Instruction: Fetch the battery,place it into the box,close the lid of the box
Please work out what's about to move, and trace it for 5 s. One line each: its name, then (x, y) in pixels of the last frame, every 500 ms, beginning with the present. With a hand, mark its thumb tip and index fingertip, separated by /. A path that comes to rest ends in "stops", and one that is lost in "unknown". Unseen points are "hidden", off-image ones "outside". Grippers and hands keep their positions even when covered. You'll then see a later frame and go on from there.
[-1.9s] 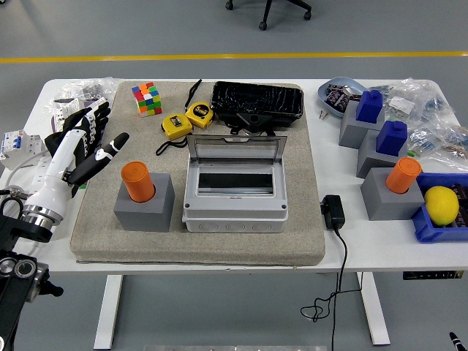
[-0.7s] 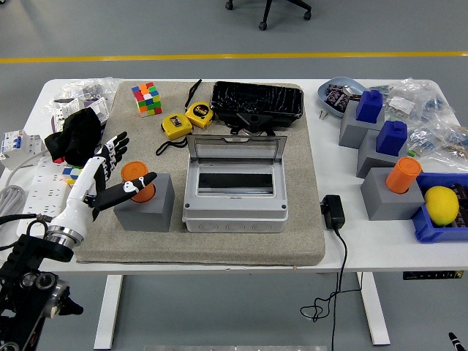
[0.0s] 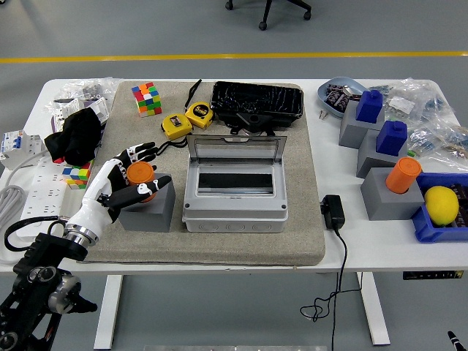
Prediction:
orange cylindrical battery: (142, 183) (140, 183) (140, 183) (142, 183) (143, 185) (141, 185) (138, 182) (132, 168) (147, 152) (223, 177) (242, 190)
left robot hand: (170, 178)/(154, 144) (173, 178)/(157, 143) (175, 181)/(162, 151) (177, 182)/(163, 152) (180, 181)/(160, 166) (180, 178)/(156, 168) (177, 173)/(154, 163) (173, 155)/(147, 147) (193, 144)/(164, 130) (273, 189)/(242, 151) (290, 209)/(267, 168)
human hand on the left: outside outside outside outside outside (145, 20)/(137, 25) (170, 28)/(160, 38) (172, 38)/(164, 46) (177, 31)/(170, 37) (173, 23)/(167, 27) (174, 29)/(170, 35)
human hand on the right: outside outside outside outside (244, 31)/(247, 38) (281, 63)/(285, 72) (274, 56)/(277, 64) (261, 51)/(264, 60) (226, 68)/(227, 77) (222, 121)/(220, 143) (222, 122)/(220, 149)

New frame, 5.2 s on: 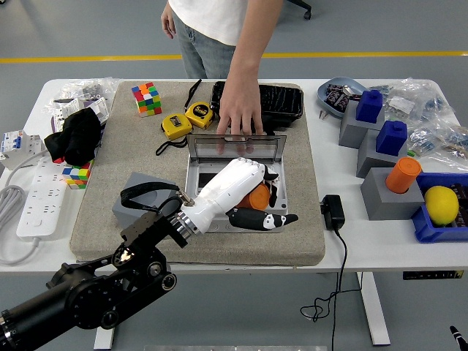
orange cylindrical battery: (250, 196) (246, 181) (245, 178) (242, 175) (239, 177) (240, 181) (242, 184) (232, 183) (224, 181) stops
left robot hand: (296, 217)/(277, 175) (291, 198)/(272, 161) (290, 195)/(271, 157) (288, 194)/(268, 156) (286, 200)/(265, 159) (289, 205)/(272, 165) (294, 210)/(284, 174) (291, 185)/(275, 150) (272, 93)/(272, 91) (275, 122)/(265, 80) (265, 145)/(252, 104)

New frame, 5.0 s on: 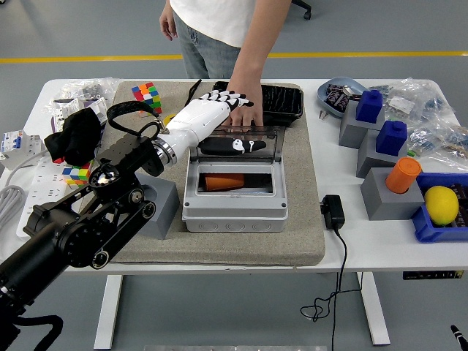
transparent hinged box lid: (236, 144) (236, 145) (236, 146) (236, 144) (236, 145) (238, 152) (238, 165) (237, 176) stops
left robot hand: (265, 145)/(252, 104) (268, 159)/(254, 128) (278, 176)/(267, 142) (278, 162)/(266, 128) (266, 156)/(253, 125) (263, 177)/(250, 140) (266, 198)/(255, 158) (267, 208)/(257, 170) (247, 160)/(242, 128) (138, 40)/(156, 25) (19, 14)/(45, 14)
human hand on the right: (223, 124)/(220, 151) (223, 124)/(220, 151) (222, 119)/(222, 146) (222, 118)/(222, 146) (221, 117)/(221, 149) (222, 115)/(224, 146) (221, 114)/(224, 145) (220, 115)/(223, 148) (196, 106)/(204, 127) (68, 49)/(81, 54) outside

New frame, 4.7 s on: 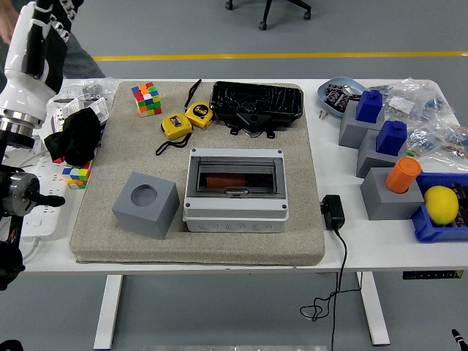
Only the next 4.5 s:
left robot hand: (47, 1)/(79, 0) (0, 23)/(22, 23) (34, 53)/(62, 60) (45, 70)/(76, 78) (27, 68)/(61, 74) stops
right robot hand: (467, 350)/(454, 331) (467, 350)/(453, 330) (467, 350)/(452, 333) (467, 350)/(452, 335) (467, 350)/(451, 335) (467, 350)/(450, 337) (467, 350)/(449, 339) outside outside outside

